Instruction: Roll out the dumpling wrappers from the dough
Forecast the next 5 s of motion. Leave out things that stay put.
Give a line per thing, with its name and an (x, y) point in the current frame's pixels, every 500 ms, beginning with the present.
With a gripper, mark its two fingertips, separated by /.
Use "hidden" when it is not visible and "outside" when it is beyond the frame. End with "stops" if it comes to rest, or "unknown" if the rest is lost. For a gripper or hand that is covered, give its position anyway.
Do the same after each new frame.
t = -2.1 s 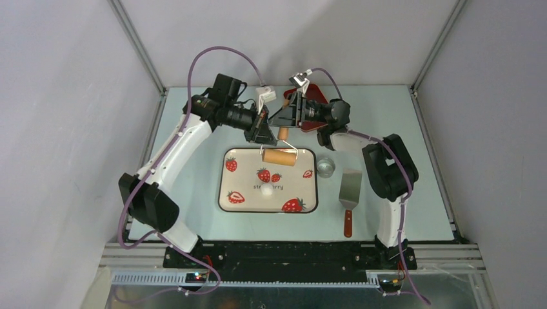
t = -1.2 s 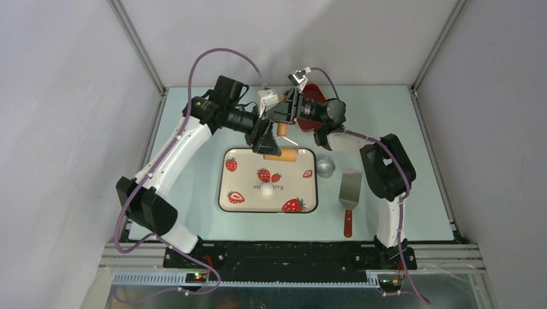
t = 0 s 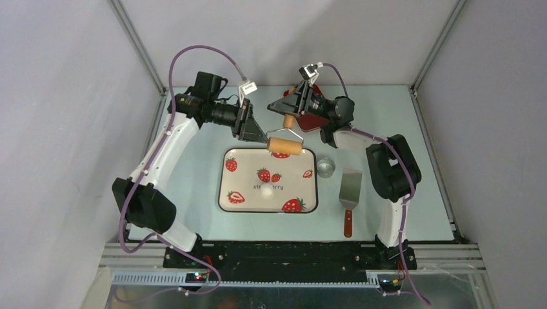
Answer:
robot's left gripper: (266, 137)/(268, 140) (268, 140)/(268, 140) (267, 141)/(267, 141) (264, 140)/(264, 140) (264, 140)/(264, 140) (264, 141)/(264, 141) (247, 124)/(253, 132) (216, 142)/(231, 147) (212, 155)/(229, 159) (217, 158)/(234, 164) (217, 163)/(234, 168)
robot's right gripper: (270, 105)/(268, 106) (268, 109)/(265, 110) (267, 111)/(264, 112) (263, 116)/(260, 117) (261, 120)/(259, 120) (260, 122)/(258, 122) (262, 130)/(261, 129) (269, 142)/(273, 138) (261, 162)/(265, 158) (256, 155)/(262, 151) (255, 150)/(261, 147)

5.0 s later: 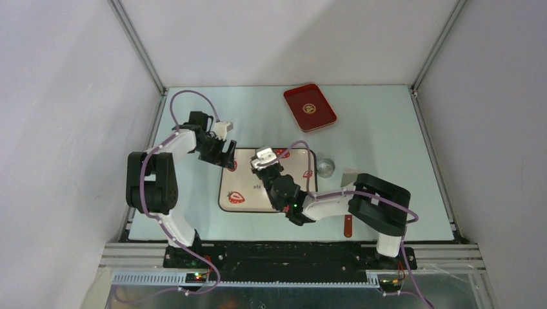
robot's left gripper: (217, 163)/(234, 168) (218, 164)/(234, 169) (221, 166)/(233, 170) (227, 166)/(228, 167) stops
robot's right gripper: (256, 149)/(263, 146) (261, 154)/(268, 152) (258, 162)/(264, 159) (253, 163)/(259, 160) (251, 169)/(257, 165) (249, 166)/(255, 163) (239, 179)/(244, 174) (246, 171)/(251, 167) (245, 171)/(251, 167) (263, 157)/(269, 154) (253, 156)/(259, 152)

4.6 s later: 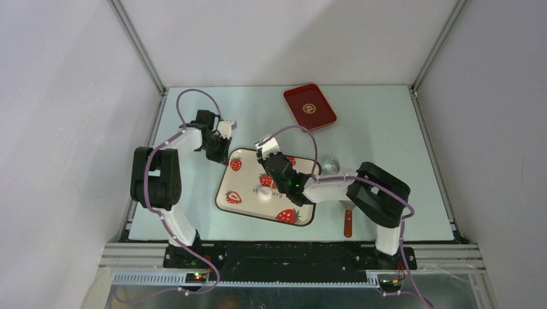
white dough ball: (265, 194) hidden hidden hidden hidden (272, 183) hidden hidden hidden hidden hidden
robot's right gripper: (265, 154)/(271, 151) (245, 167)/(251, 163) (243, 181)/(248, 176) (250, 172)/(255, 168) (255, 164)/(260, 160) (259, 158)/(264, 154) (257, 160)/(263, 157) (256, 145)/(262, 143) (253, 160)/(259, 157) (262, 160)/(268, 157) (255, 154)/(261, 151)

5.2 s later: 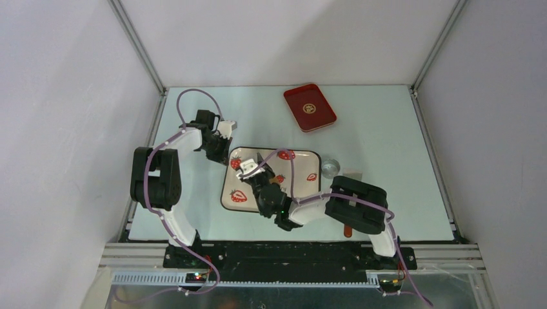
robot's right gripper: (251, 156)/(257, 153) (252, 164)/(257, 161) (255, 162)/(260, 159) (248, 162)/(253, 158) (246, 170)/(252, 166) (253, 162)/(258, 158) (256, 157)/(262, 154) (256, 157)/(262, 154) (259, 154)/(265, 151) (262, 153)/(268, 150) (259, 157)/(265, 154)

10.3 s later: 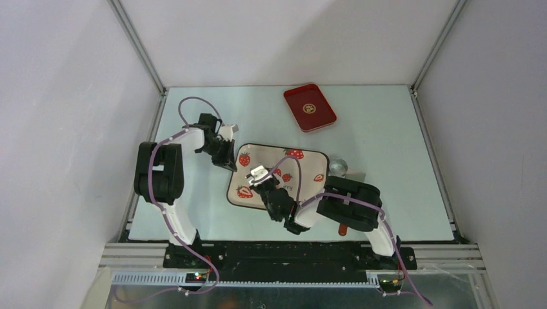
wooden dough roller: hidden hidden hidden hidden hidden hidden (279, 178) (279, 180) (277, 183) (275, 185) (274, 188)
robot's right gripper: (255, 166)/(260, 162) (257, 162)/(263, 159) (259, 160)/(265, 157) (262, 158)/(268, 155) (264, 156)/(270, 154) (266, 154)/(272, 152) (267, 154)/(273, 152) (264, 157)/(270, 154) (260, 161)/(266, 158) (257, 164)/(263, 160) (254, 168)/(259, 164)

